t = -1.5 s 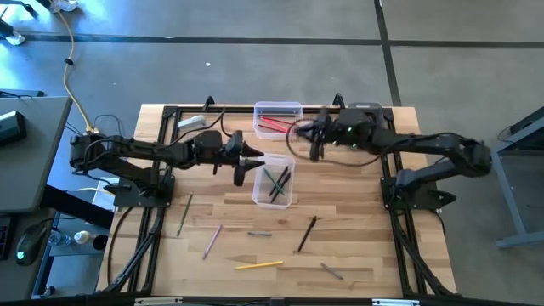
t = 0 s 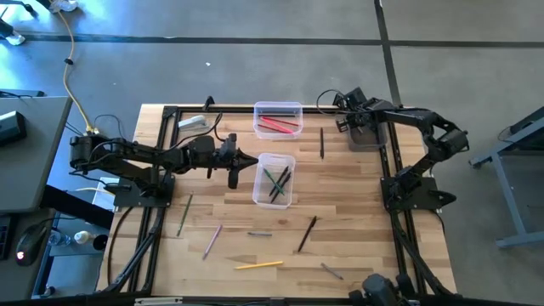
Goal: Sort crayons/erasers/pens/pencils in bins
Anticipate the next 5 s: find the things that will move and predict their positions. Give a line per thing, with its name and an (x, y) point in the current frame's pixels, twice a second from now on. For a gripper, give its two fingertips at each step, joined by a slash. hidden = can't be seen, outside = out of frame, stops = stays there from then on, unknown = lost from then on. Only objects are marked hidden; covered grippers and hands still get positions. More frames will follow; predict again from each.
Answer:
black pen: (307, 234) (307, 234) (307, 234) (307, 234) (307, 234) (307, 234) hidden hidden (269, 185) (269, 183) (264, 181)
robot's left gripper: (258, 161)/(258, 161) (257, 163)/(257, 163) (252, 164)/(252, 164) (252, 164)/(252, 164) (252, 164)/(252, 164) (253, 173)/(253, 173) stops
robot's right gripper: (352, 121)/(356, 120) (346, 121)/(347, 120) (324, 161)/(325, 161) (322, 208)/(322, 207) (312, 235)/(310, 224) (311, 238)/(307, 229) (310, 233)/(308, 230) (308, 227)/(308, 226) (280, 186)/(280, 185) (280, 176)/(279, 175) (279, 179)/(276, 175)

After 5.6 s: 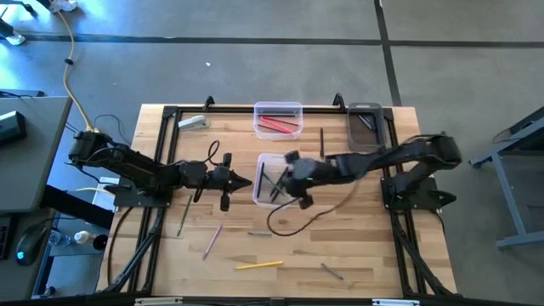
yellow pencil: (259, 265) (259, 265) (259, 265) (259, 265) (259, 265) (259, 265) (259, 265) (260, 265) (262, 261) (266, 256) (266, 255)
robot's left gripper: (252, 183)/(252, 183) (255, 208)/(255, 208) (244, 240)/(244, 240) (247, 258)/(246, 261) (246, 268)/(246, 276) (237, 266)/(237, 274) (237, 263)/(237, 271) (238, 266)/(238, 266) (241, 263)/(241, 263) (244, 261)/(244, 261) (246, 261)/(246, 261)
robot's right gripper: (280, 184)/(280, 184) (301, 189)/(301, 189) (302, 190)/(302, 190) (302, 186)/(302, 186) (302, 187)/(302, 187) (302, 187)/(302, 187) (302, 187)/(302, 187) (302, 187)/(302, 187) (306, 225)/(305, 218) (294, 254)/(292, 244) (288, 256)/(286, 246)

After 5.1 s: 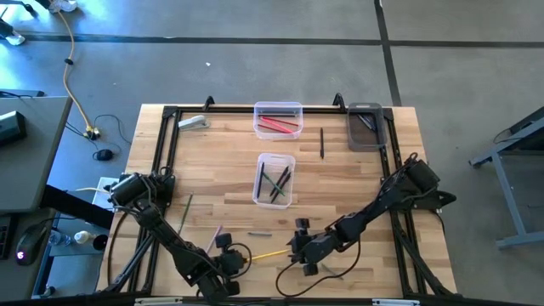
yellow pencil: (266, 255) (268, 256) (268, 256) hidden hidden (292, 124) (289, 116) (288, 115) (285, 115) (282, 118) (279, 128)
robot's left gripper: (247, 261)/(247, 261) (250, 261)/(250, 261) (251, 260)/(251, 260) (250, 251)/(251, 258) (242, 235)/(242, 235) (247, 217)/(247, 217) (252, 210)/(252, 210) (255, 203)/(255, 203) (255, 203)/(255, 203) (255, 203)/(255, 203) (254, 199)/(254, 199)
robot's right gripper: (288, 256)/(287, 246) (289, 254)/(288, 246) (289, 252)/(289, 252) (289, 252)/(289, 252) (292, 202)/(293, 202) (297, 134)/(297, 134) (298, 122)/(298, 122) (300, 121)/(300, 120) (291, 121)/(291, 121) (293, 121)/(294, 119) (297, 119)/(298, 117)

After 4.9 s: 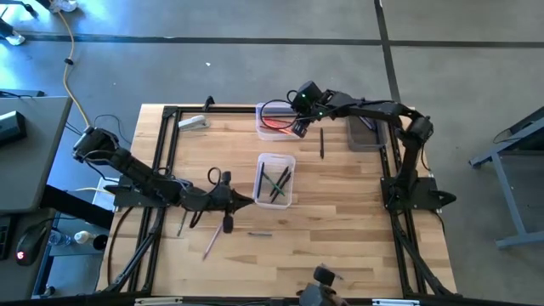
green pencil: (184, 215) (184, 215) (184, 215) (184, 215) (184, 215) (184, 215) (184, 215) (184, 215) (185, 214) (196, 219) (213, 229)
robot's left gripper: (255, 201)/(255, 201) (253, 198)/(253, 198) (253, 197)/(253, 197) (249, 207)/(249, 207) (234, 230)/(234, 230) (210, 254)/(210, 254) (193, 241)/(194, 244) (183, 225)/(188, 231) (180, 224)/(186, 229) (183, 229)/(184, 230) (201, 238)/(201, 238)
robot's right gripper: (295, 121)/(296, 118) (312, 129)/(312, 129) (303, 131)/(303, 131) (299, 137)/(299, 137) (309, 162)/(309, 162) (308, 175)/(308, 175) (309, 177)/(309, 177) (309, 179)/(309, 179) stops

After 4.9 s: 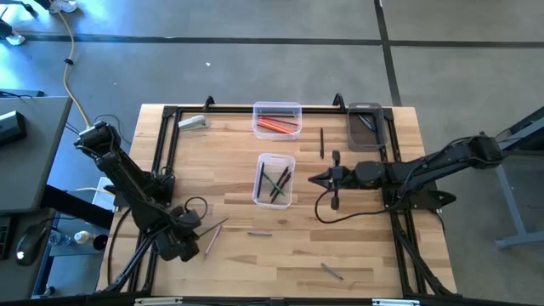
green pencil: (210, 229) (226, 230) (239, 222) (249, 216) (257, 217) (276, 234) (296, 252) (311, 266) (311, 267) (303, 260) (286, 252)
robot's left gripper: (198, 237)/(198, 238) (218, 238)/(218, 238) (235, 233)/(235, 233) (248, 222)/(248, 222) (249, 221)/(249, 221) (248, 223)/(248, 223) (242, 239)/(242, 239) (243, 246)/(243, 246) (243, 246)/(243, 246) (244, 247)/(244, 247) (244, 243)/(243, 245)
robot's right gripper: (308, 180)/(308, 180) (300, 198)/(300, 198) (293, 200)/(293, 200) (271, 214)/(270, 204) (255, 216)/(254, 205) (255, 215)/(255, 213) (285, 229)/(285, 228) (317, 245)/(314, 238) (316, 249)/(312, 243) (317, 245)/(316, 243) (302, 247)/(302, 247)

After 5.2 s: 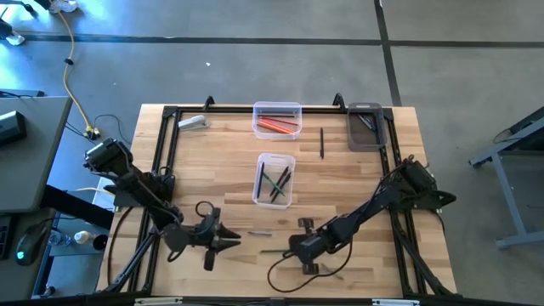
green pencil: (279, 251) (277, 246) (275, 241) (272, 237) (269, 239) (267, 240) (263, 237) (257, 217) (268, 173) hidden hidden
robot's left gripper: (241, 238)/(241, 243) (241, 238)/(240, 246) (241, 237)/(240, 245) (242, 230)/(242, 240) (246, 226)/(246, 237) (251, 229)/(251, 235) (249, 234)/(249, 234) (249, 215)/(249, 215) (264, 171)/(264, 171) (270, 121)/(270, 121) (273, 107)/(274, 107)
robot's right gripper: (294, 249)/(294, 249) (294, 248)/(294, 248) (294, 242)/(294, 241) (283, 243)/(283, 243) (272, 242)/(272, 242) (269, 243)/(269, 242) (268, 242)/(268, 239) (275, 237)/(277, 222) (290, 230)/(291, 227) (292, 230)/(292, 230) (292, 224)/(292, 224)

